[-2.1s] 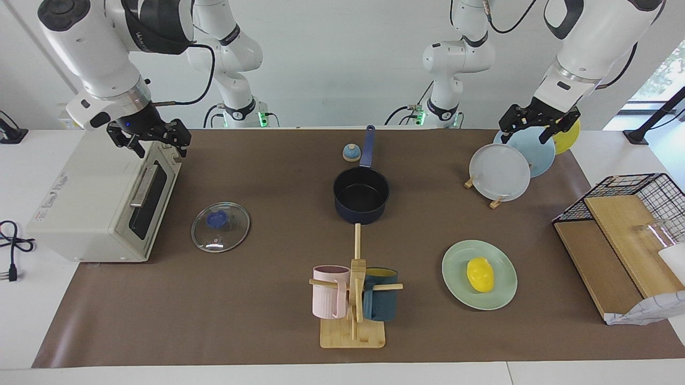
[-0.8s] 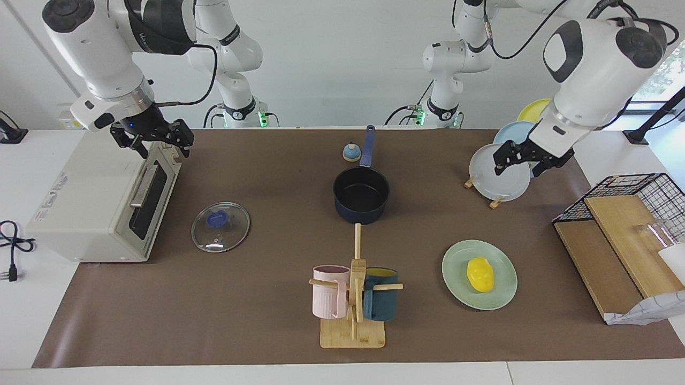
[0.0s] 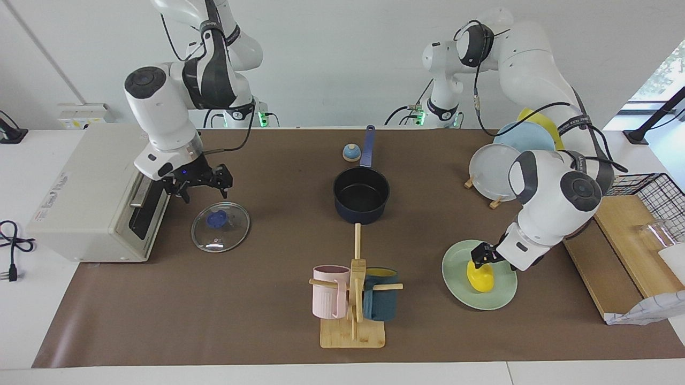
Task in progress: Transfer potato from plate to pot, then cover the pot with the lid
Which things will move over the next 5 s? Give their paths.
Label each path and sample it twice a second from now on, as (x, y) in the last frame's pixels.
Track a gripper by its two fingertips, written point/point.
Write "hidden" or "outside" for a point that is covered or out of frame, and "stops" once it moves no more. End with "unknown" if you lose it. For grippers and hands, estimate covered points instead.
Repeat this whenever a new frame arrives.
yellow potato: (481, 275) (481, 275) (481, 276) (481, 276) (485, 277) (485, 222) (439, 196) (368, 182) (365, 191) stops
glass lid with blue knob: (221, 227) (221, 227) (221, 227) (219, 227) (218, 227) (217, 227) (224, 223) (239, 215) (259, 211) (264, 210) (270, 208)
robot's left gripper: (477, 269)/(510, 270) (469, 277)/(502, 279) (466, 271)/(497, 273) (466, 273)/(497, 275) (473, 274)/(496, 276) (471, 216)/(495, 216) (382, 173)/(404, 170) (356, 183)/(376, 180) (353, 194)/(372, 191) (351, 193)/(370, 190) (346, 194)/(369, 191)
robot's right gripper: (193, 207)/(227, 202) (202, 216)/(233, 211) (200, 223)/(230, 217) (197, 226)/(227, 220) (200, 226)/(229, 220) (205, 226)/(226, 222) (206, 223)/(227, 218) (225, 213)/(247, 208) (248, 208)/(271, 204) (250, 207)/(273, 204) (260, 204)/(282, 201)

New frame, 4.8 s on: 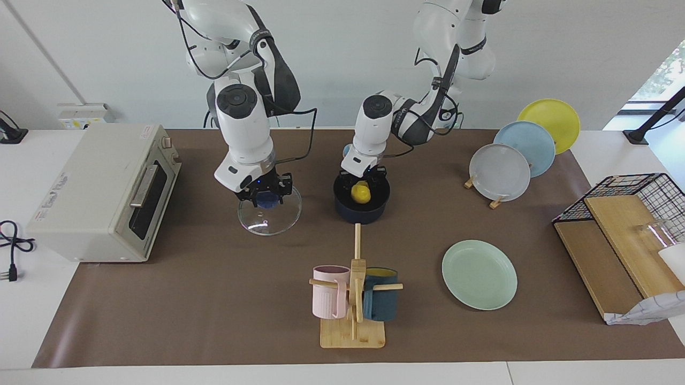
glass lid with blue knob: (269, 209) (272, 208) (277, 206) (310, 197) (351, 185) (359, 186) stops
robot's left gripper: (349, 193)/(368, 191) (349, 194)/(375, 191) (402, 179)/(434, 175) (482, 145)/(517, 144) (489, 131)/(525, 131) (497, 137)/(534, 137) (497, 138)/(534, 138) (497, 135)/(533, 135) stops
robot's right gripper: (256, 205)/(279, 202) (259, 204)/(282, 201) (264, 203)/(286, 201) (312, 188)/(334, 186) (345, 177)/(367, 176) (349, 182)/(369, 181) (348, 185)/(368, 183) (354, 184)/(375, 182) (352, 186)/(372, 184) stops

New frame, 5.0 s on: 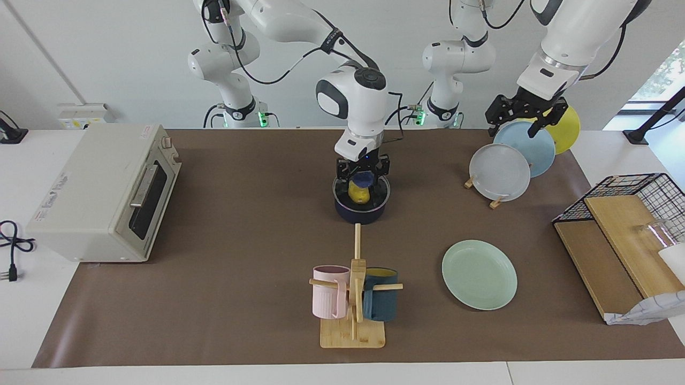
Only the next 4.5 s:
robot's right gripper: (349, 187)/(374, 184) (346, 185)/(376, 183) (299, 184)/(334, 183) (198, 154)/(239, 151) (164, 149)/(205, 147) (157, 153)/(197, 150) (149, 153)/(188, 152) stops

